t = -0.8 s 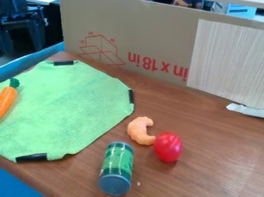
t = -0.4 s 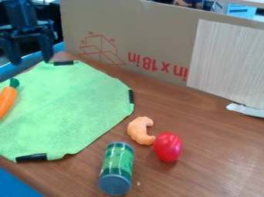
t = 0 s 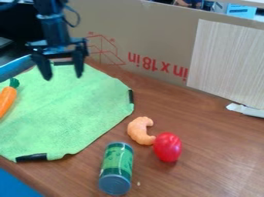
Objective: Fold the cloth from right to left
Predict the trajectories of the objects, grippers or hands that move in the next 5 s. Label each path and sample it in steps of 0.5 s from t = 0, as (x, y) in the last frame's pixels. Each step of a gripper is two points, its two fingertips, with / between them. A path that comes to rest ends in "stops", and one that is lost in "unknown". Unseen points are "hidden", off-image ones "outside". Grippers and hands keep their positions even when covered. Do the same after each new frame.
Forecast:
green cloth: (56, 109) (56, 109) (56, 109) (56, 109) (56, 109) (54, 112) (43, 111) (34, 107) (25, 97) (19, 91) (13, 94)
black robot gripper: (48, 80)/(79, 78) (86, 85)/(116, 81) (105, 88)/(133, 85) (110, 98)/(137, 96) (115, 104)/(134, 102) (116, 104)/(124, 103) (88, 80)/(95, 78) (50, 64)/(56, 62) (14, 60)/(19, 57) outside outside

